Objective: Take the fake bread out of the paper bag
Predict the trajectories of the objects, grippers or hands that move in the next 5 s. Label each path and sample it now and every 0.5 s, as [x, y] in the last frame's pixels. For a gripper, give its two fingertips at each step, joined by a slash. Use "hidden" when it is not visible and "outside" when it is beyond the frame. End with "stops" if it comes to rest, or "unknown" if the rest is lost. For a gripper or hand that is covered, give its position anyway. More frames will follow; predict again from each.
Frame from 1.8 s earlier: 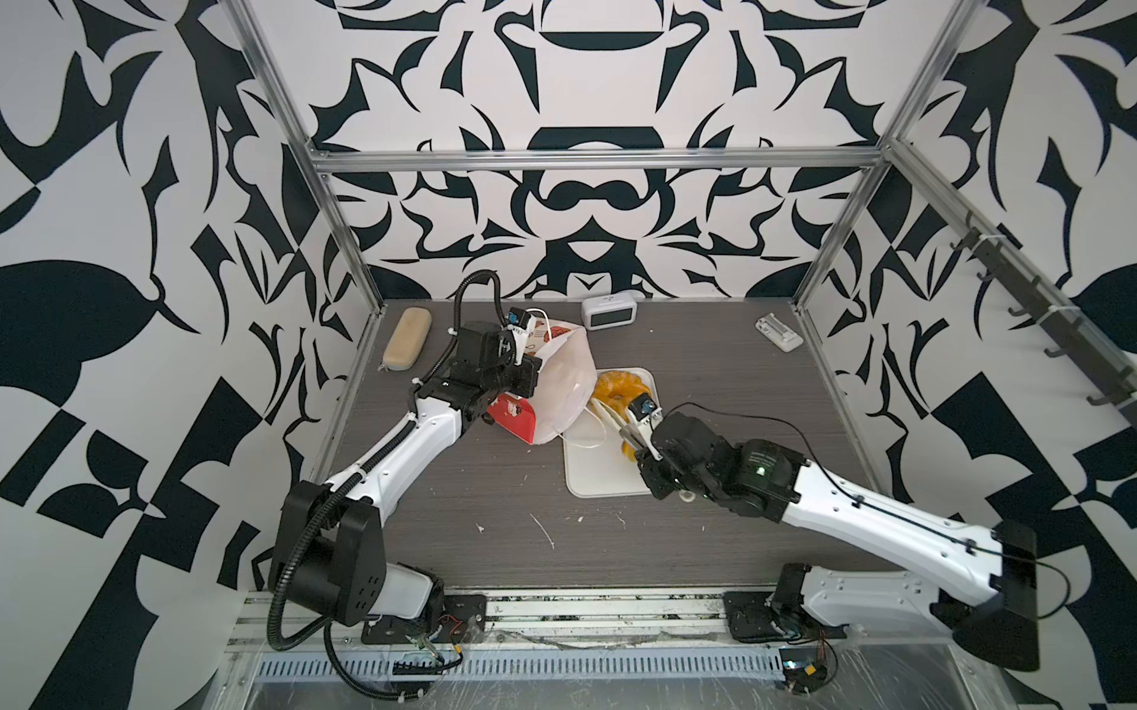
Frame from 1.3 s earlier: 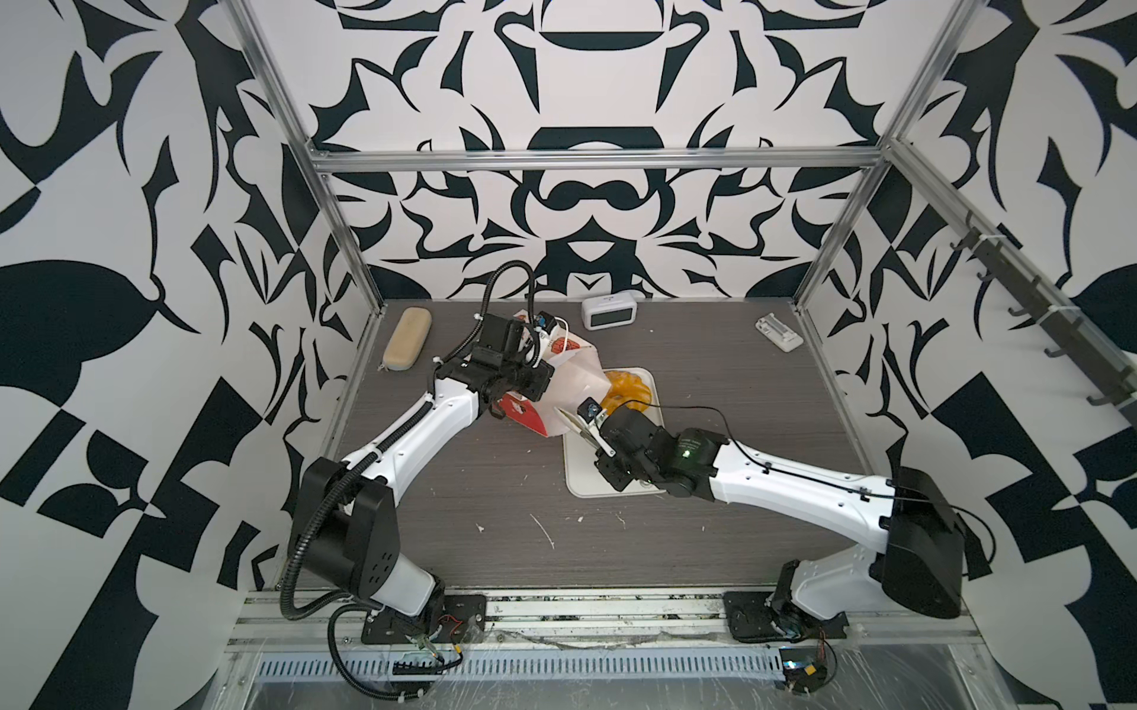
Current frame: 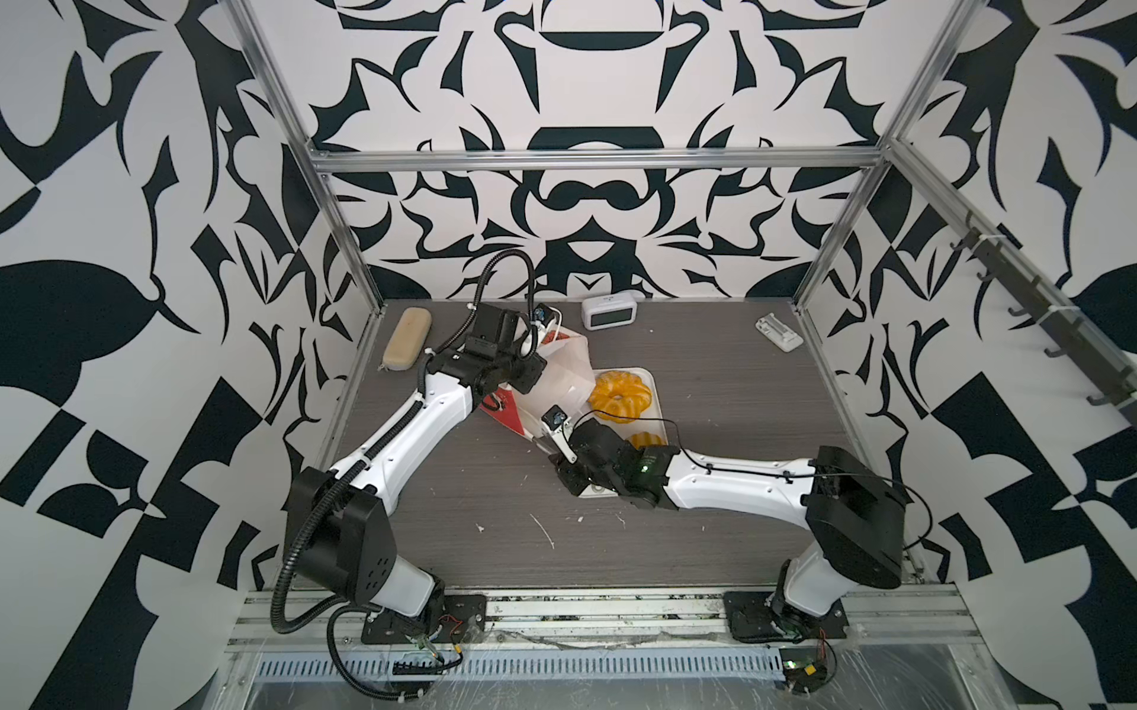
red and white paper bag: [538, 380] [530, 375] [522, 370] [519, 373] [516, 383] [515, 393] stops
robot's left gripper: [535, 360]/[536, 360] [544, 349]/[545, 350] [552, 348]/[553, 349] [556, 345]/[557, 346] [537, 377]/[537, 378] [536, 394]/[538, 395] stops
robot's right gripper: [551, 459]/[562, 447] [537, 461]/[549, 450] [535, 457]/[547, 447] [536, 452]/[547, 442] [561, 460]/[572, 451] [574, 455]/[586, 448] [564, 466]/[579, 458] [551, 459]/[567, 451] [546, 459]/[562, 452] [548, 463]/[557, 459] [560, 458]/[570, 452]

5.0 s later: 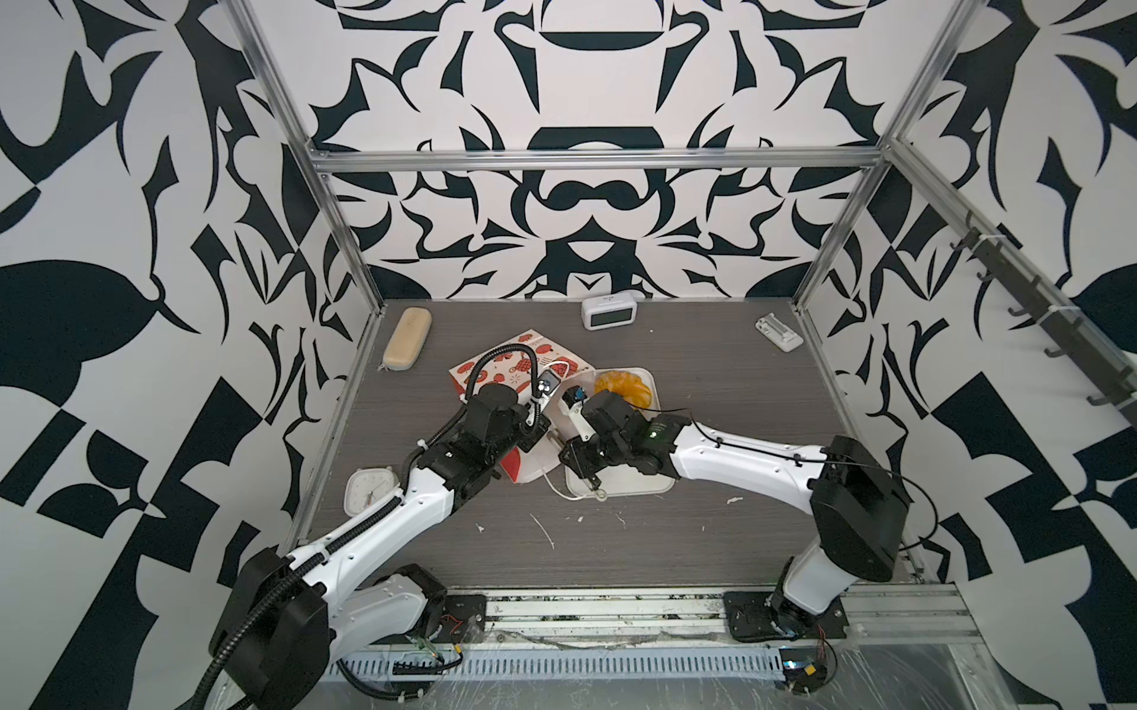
red and white paper bag: [521, 396] [521, 396] [521, 395] [521, 394] [521, 394] [521, 394] [518, 392] [511, 388] [507, 383] stops
small striped bread roll: hidden hidden hidden hidden hidden hidden [563, 410] [590, 404] [601, 406] [594, 411] [584, 407]
robot's left gripper: [541, 397]/[542, 398] [541, 397]/[542, 398] [542, 398]/[543, 398] [541, 397]/[542, 398] [541, 397]/[542, 398] [540, 394]/[541, 395] [539, 395]/[540, 396] [534, 389]/[535, 390] [516, 372]/[517, 372] [513, 366]/[514, 366] [510, 365]/[511, 365]
robot's right gripper: [560, 458]/[570, 452] [566, 463]/[580, 449] [563, 461]/[577, 442] [558, 459]/[571, 440] [555, 456]/[566, 443] [574, 452]/[584, 440] [612, 460]/[621, 450] [654, 473]/[664, 464] [672, 482]/[682, 474] [638, 474]/[649, 468] [618, 470]/[630, 466]

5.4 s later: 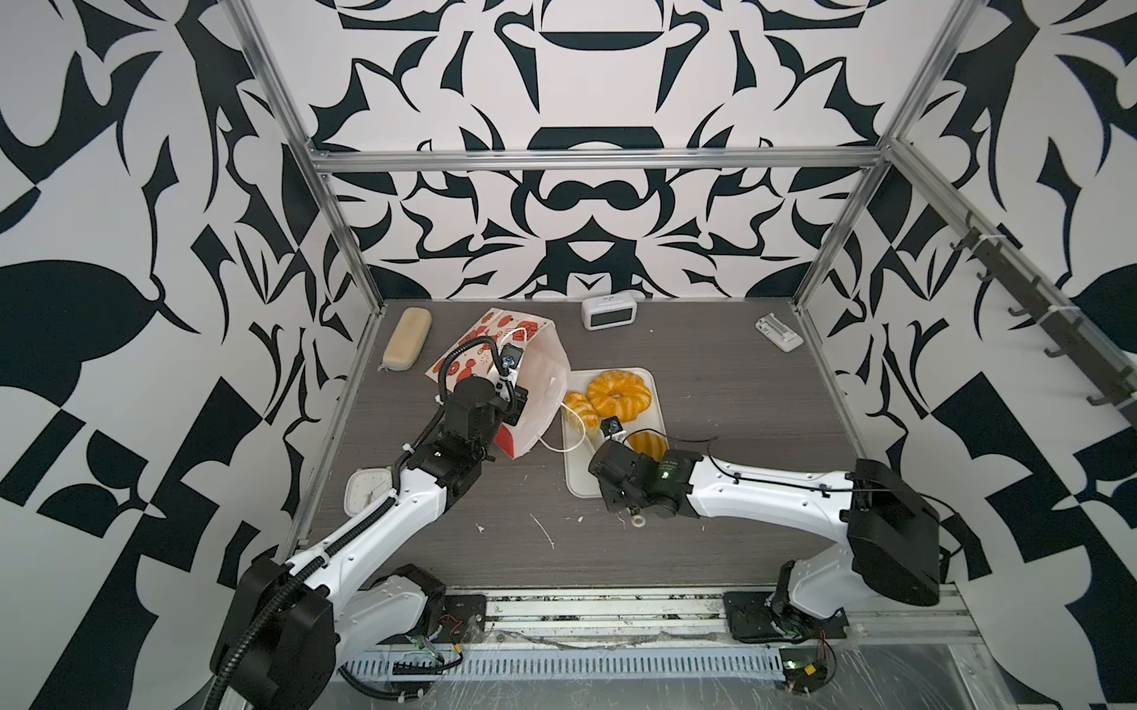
robot's right gripper: [607, 481]/[624, 474] [604, 484]/[624, 476] [612, 482]/[624, 477] [611, 496]/[620, 491] [609, 497]/[618, 491] [608, 477]/[617, 473] [600, 470]/[610, 465] [635, 457]/[645, 452] [583, 466]/[594, 458] [558, 443]/[575, 433] [550, 436]/[567, 428]

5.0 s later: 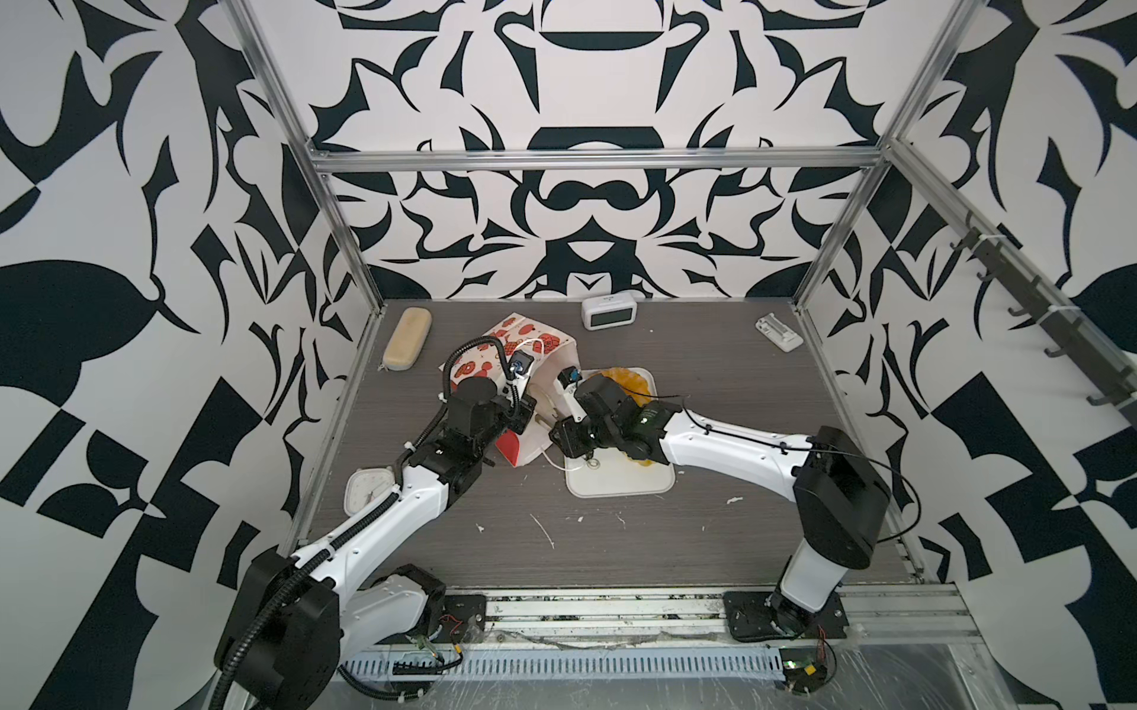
yellow triangular bread: hidden hidden hidden [539, 383] [567, 387] [589, 427] [608, 461] stops
robot's right gripper: [550, 436]/[567, 428] [541, 427]/[557, 421] [549, 424]/[560, 420] [584, 432]/[593, 429] [632, 442]/[641, 438] [674, 483]/[683, 480] [677, 501]/[687, 498] [678, 498]/[688, 496] [668, 504]/[679, 502] [656, 489]/[674, 484] [645, 474]/[664, 469]

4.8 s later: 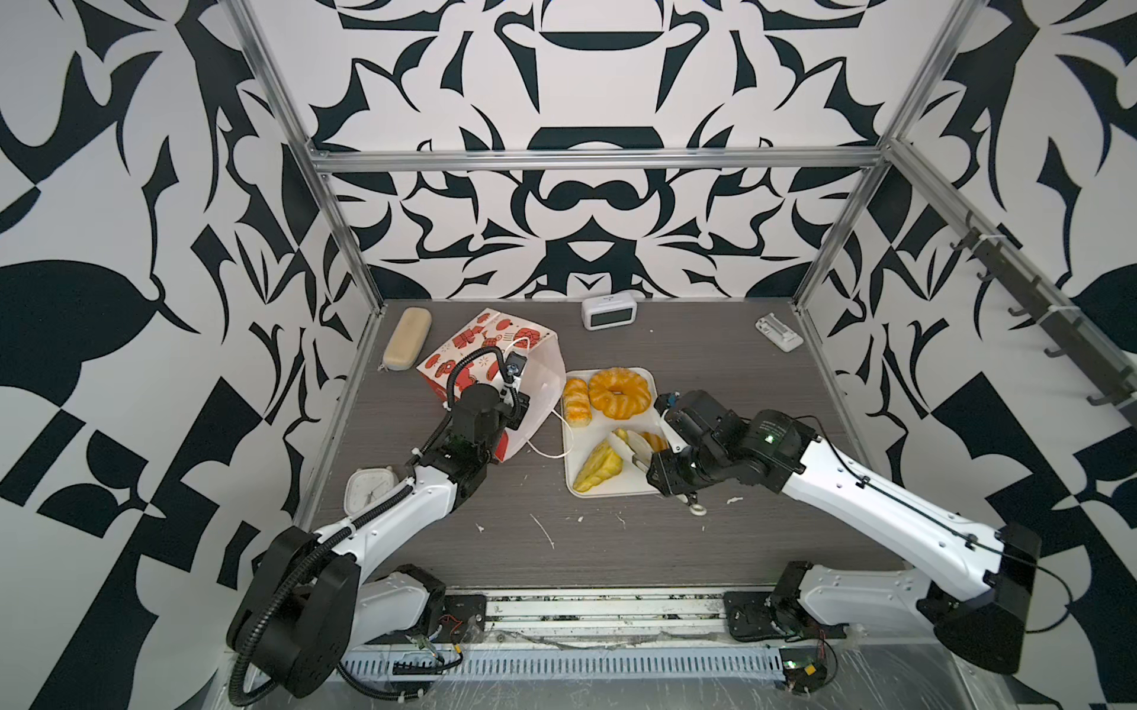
yellow triangular bread: [599, 465] [608, 461] [608, 461] [603, 459] [591, 453] [577, 449] [576, 449] [581, 454] [600, 474] [600, 469] [599, 458]
robot's right gripper: [648, 479]/[667, 474] [656, 464]/[676, 459] [675, 505]/[686, 503] [658, 510]/[668, 509] [641, 493]/[651, 491] [620, 478]/[629, 476] [617, 475]/[627, 472] [617, 466]/[628, 463] [617, 466]/[628, 462] [647, 495]/[658, 482] [650, 494]/[656, 471]

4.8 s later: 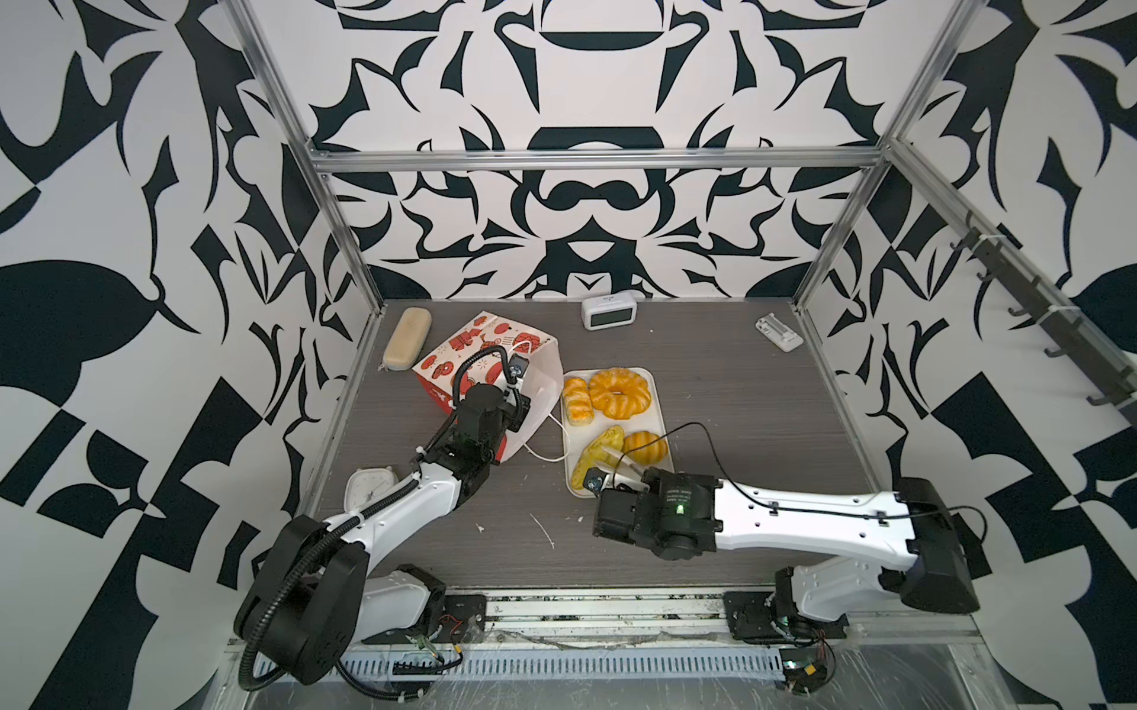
robot's right gripper: [648, 496]/[655, 477] [651, 497]/[654, 472] [660, 506]/[658, 481] [657, 505]/[653, 481] [659, 498]/[654, 475] [657, 486]/[653, 469] [659, 481]/[655, 468] [663, 478]/[659, 465] [649, 470]/[644, 458] stops

